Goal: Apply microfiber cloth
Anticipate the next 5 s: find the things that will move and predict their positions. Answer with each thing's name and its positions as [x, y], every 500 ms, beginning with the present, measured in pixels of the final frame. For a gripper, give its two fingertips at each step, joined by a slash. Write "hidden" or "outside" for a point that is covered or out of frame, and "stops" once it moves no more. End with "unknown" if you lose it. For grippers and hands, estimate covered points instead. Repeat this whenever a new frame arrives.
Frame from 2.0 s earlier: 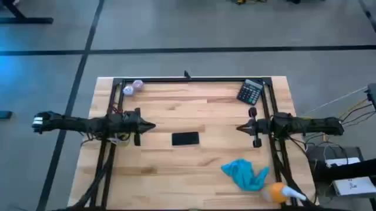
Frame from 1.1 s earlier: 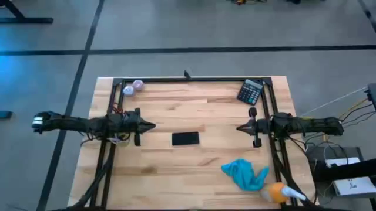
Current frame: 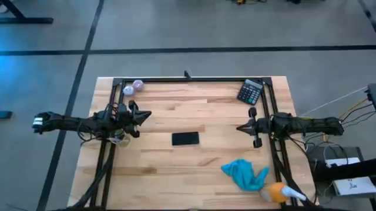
left gripper: [152, 111]/[152, 113] [162, 111]/[163, 117] [166, 120]/[167, 128] [171, 129]/[172, 139] [176, 136]/[177, 148] [178, 132]/[178, 145] [176, 131]/[176, 145] [176, 132]/[176, 144] [175, 132]/[176, 145] [176, 133]/[177, 147] [177, 133]/[178, 147]
right gripper: [236, 128]/[236, 129] [237, 123]/[237, 124] [227, 130]/[227, 131] [216, 136]/[216, 138] [204, 144]/[204, 145] [194, 141]/[194, 144] [194, 136]/[194, 148] [193, 134]/[193, 147] [191, 133]/[193, 145] [189, 132]/[193, 141] [188, 133]/[192, 141]

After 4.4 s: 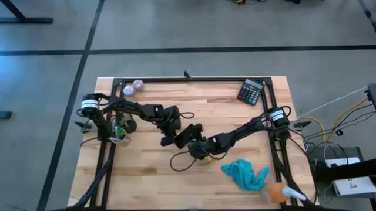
smartphone in pink case: [186, 136] [186, 136] [186, 137] [186, 140] [187, 141] [190, 137] [192, 132] stops
left gripper: [176, 132]/[177, 147] [177, 133]/[178, 147] [177, 134]/[178, 148] [180, 140]/[179, 151] [179, 141]/[177, 151] [183, 134]/[181, 142] [184, 130]/[183, 141] [185, 130]/[184, 139] [186, 131]/[186, 136] stops
right gripper: [189, 132]/[193, 141] [188, 133]/[192, 141] [188, 134]/[191, 141] [187, 138]/[190, 142] [188, 139]/[190, 143] [189, 135]/[190, 139] [191, 131]/[191, 134] [190, 130]/[190, 134] [192, 130]/[192, 135] [200, 136]/[201, 143] [208, 142]/[210, 151]

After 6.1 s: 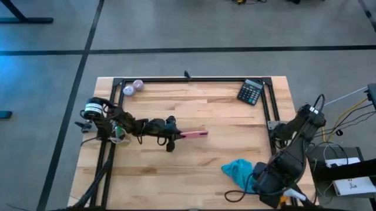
smartphone in pink case: [193, 135] [193, 135] [193, 135] [193, 136] [193, 137] [192, 137] [190, 141] [186, 139] [181, 132] [185, 129] [190, 128]
orange spray bottle: [280, 193] [282, 193] [284, 193] [284, 193] [283, 192] [274, 187] [244, 174] [227, 163] [218, 152] [216, 153] [222, 161]
blue microfiber cloth: [244, 175] [244, 175] [244, 175] [244, 175] [244, 175] [240, 173] [225, 162] [215, 151] [209, 141] [206, 143] [206, 144]
left gripper: [186, 134]/[186, 137] [186, 134]/[186, 137] [186, 134]/[186, 137] [186, 135]/[186, 138] [186, 135]/[186, 138] [185, 136]/[185, 139] [182, 139]/[182, 142] [178, 137]/[178, 139] [174, 130]/[174, 132] [177, 127]/[177, 130] [182, 127]/[182, 130]
right gripper: [269, 182]/[275, 192] [278, 184]/[283, 196] [285, 186]/[286, 199] [289, 188]/[288, 200] [288, 189]/[286, 199] [278, 183]/[278, 193] [249, 166]/[253, 176] [233, 153]/[239, 162] [226, 142]/[232, 151] [224, 141]/[231, 149] [227, 148]/[235, 155]

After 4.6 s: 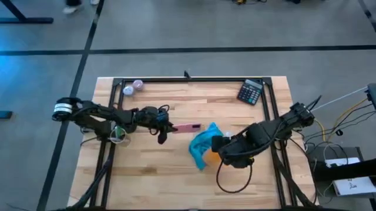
orange spray bottle: [216, 154] [224, 162] [217, 168] [217, 169] [216, 171] [214, 170] [203, 162] stops
right gripper: [223, 141]/[231, 149] [227, 149]/[236, 156] [222, 159]/[228, 167] [219, 162]/[226, 170] [217, 165]/[223, 172] [213, 165]/[219, 173] [206, 156]/[210, 165] [207, 156]/[211, 163] [211, 156]/[213, 160] [214, 154]/[214, 158] [213, 149]/[211, 159]

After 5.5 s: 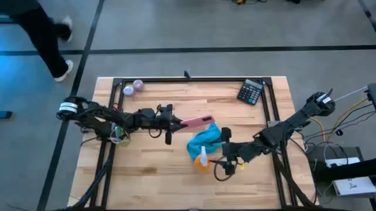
smartphone in pink case: [197, 122] [196, 123] [192, 123] [191, 124] [191, 125] [194, 126] [198, 128] [201, 129] stops
left gripper: [187, 123]/[189, 125] [187, 124]/[188, 127] [183, 125]/[184, 128] [182, 125]/[184, 128] [182, 126]/[183, 129] [185, 127]/[186, 130] [188, 129]/[189, 132] [191, 130]/[192, 133] stops
right gripper: [213, 144]/[209, 161] [203, 145]/[204, 163] [205, 146]/[206, 165] [204, 148]/[204, 166] [203, 149]/[202, 167] [202, 150]/[200, 168] [200, 152]/[199, 168] [200, 152]/[199, 167] stops

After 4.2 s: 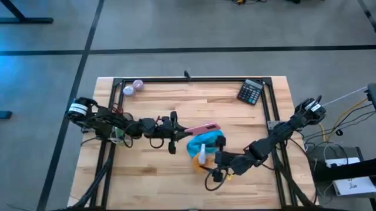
smartphone in pink case: [202, 129] [202, 129] [202, 127] [202, 125] [202, 124] [202, 125] [201, 125] [201, 123] [201, 119] [200, 117] [198, 116]
left gripper: [192, 130]/[193, 133] [192, 130]/[193, 133] [192, 128]/[193, 131] [192, 126]/[193, 130] [191, 125]/[193, 129] [191, 125]/[192, 129] [191, 125]/[192, 129] [190, 124]/[191, 126] [189, 121]/[191, 120] [188, 119]/[189, 117] [186, 119]/[187, 117]

